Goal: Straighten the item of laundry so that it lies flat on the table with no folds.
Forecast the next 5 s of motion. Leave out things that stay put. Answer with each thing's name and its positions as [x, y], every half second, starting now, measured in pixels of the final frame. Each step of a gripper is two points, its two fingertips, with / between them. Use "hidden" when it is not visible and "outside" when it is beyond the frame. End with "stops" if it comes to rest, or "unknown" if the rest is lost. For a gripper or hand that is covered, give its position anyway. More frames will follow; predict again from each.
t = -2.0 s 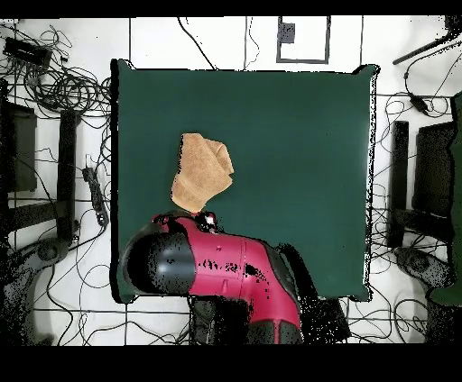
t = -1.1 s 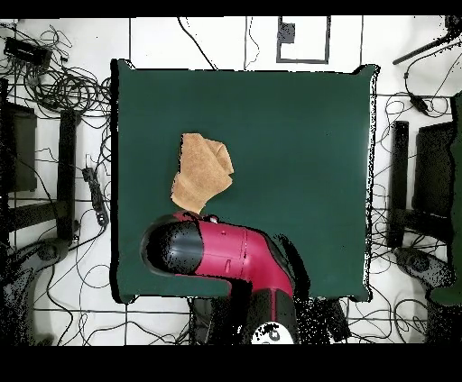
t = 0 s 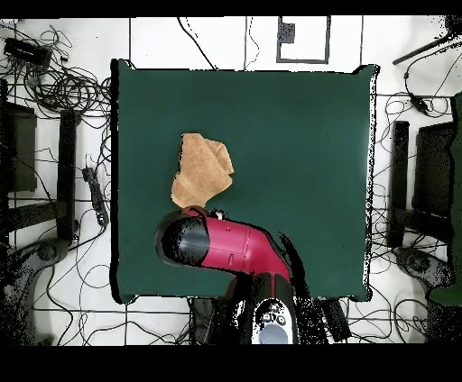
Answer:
gripper: [199, 215]/[215, 216] [199, 218]/[215, 219] [196, 219]/[211, 220] [196, 218]/[212, 219] [196, 218]/[212, 219] [197, 215]/[212, 215] [199, 209]/[214, 209] [200, 204]/[215, 204] [203, 195]/[218, 196] [205, 190]/[220, 191] [210, 185]/[225, 186]

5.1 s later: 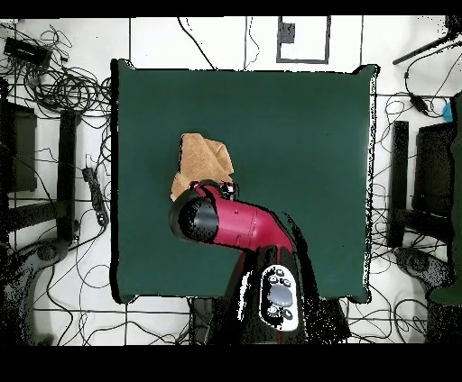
gripper: [212, 184]/[228, 185] [214, 179]/[229, 180] [214, 179]/[229, 180] [214, 179]/[229, 180] [215, 177]/[230, 178] [224, 173]/[238, 174] [226, 171]/[241, 173] [214, 171]/[228, 173] [210, 168]/[224, 169] [209, 169]/[223, 171] [206, 174]/[220, 176]

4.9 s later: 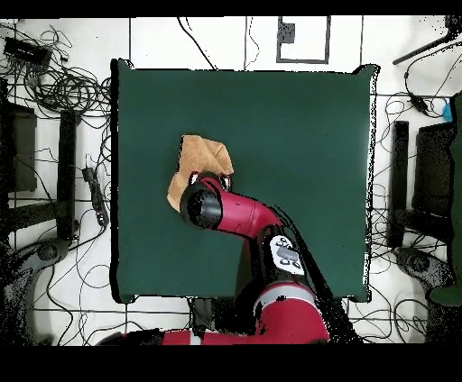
tan towel: [199, 174] [200, 174] [201, 172] [201, 172] [202, 172] [206, 172] [212, 173] [219, 174] [232, 174] [238, 174] [242, 174]
gripper: [206, 173]/[220, 175] [206, 172]/[220, 174] [210, 170]/[211, 170] [211, 170]/[211, 170] [214, 172]/[214, 172] [222, 175]/[222, 175] [230, 176]/[230, 176] [237, 175]/[237, 175] [257, 174]/[257, 174] [264, 176]/[264, 176] [268, 175]/[268, 175]

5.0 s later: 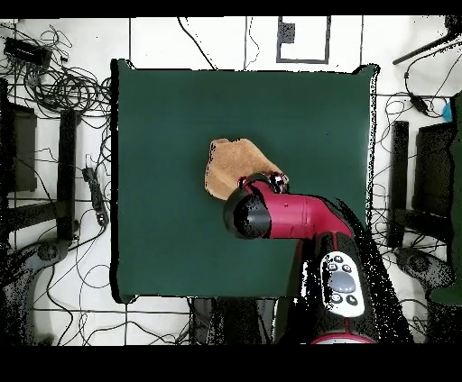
tan towel: [242, 174] [245, 172] [251, 172] [257, 170] [271, 168] [278, 167] [271, 168] [266, 169] [266, 174] [265, 179] [263, 182]
gripper: [267, 175]/[267, 175] [272, 174]/[272, 174] [280, 175]/[280, 175] [284, 172]/[284, 172] [298, 171]/[298, 171] [311, 171]/[311, 171] [304, 171]/[304, 171] [291, 170]/[291, 170] [288, 183]/[288, 183] [287, 191]/[287, 191] [280, 196]/[280, 196]

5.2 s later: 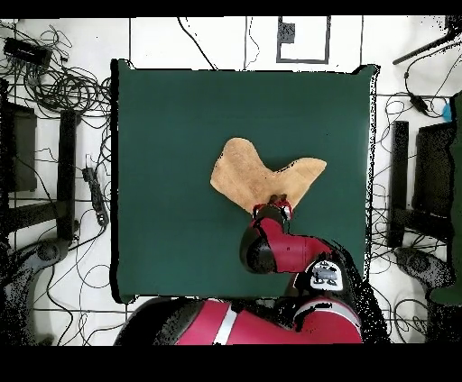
gripper: [278, 198]/[281, 198] [273, 200]/[287, 198] [275, 200]/[288, 199] [283, 199]/[298, 199] [294, 186]/[309, 188] [291, 177]/[306, 181] [284, 172]/[298, 177] [280, 171]/[294, 177] [274, 177]/[287, 183] [270, 174]/[284, 180] [267, 170]/[280, 176]

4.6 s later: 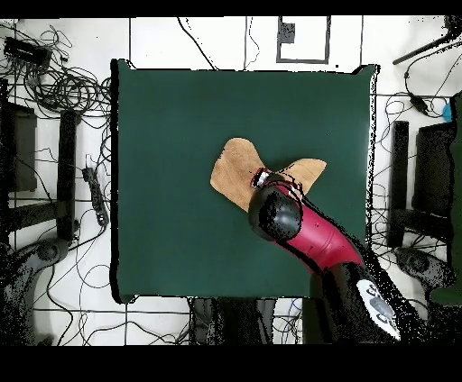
gripper: [270, 171]/[283, 178] [267, 170]/[280, 176] [266, 172]/[279, 178] [262, 176]/[276, 182] [255, 184]/[269, 190] [254, 184]/[269, 190] [250, 183]/[265, 189] [244, 183]/[259, 188] [242, 187]/[256, 192] [243, 189]/[256, 194] [236, 193]/[249, 198]

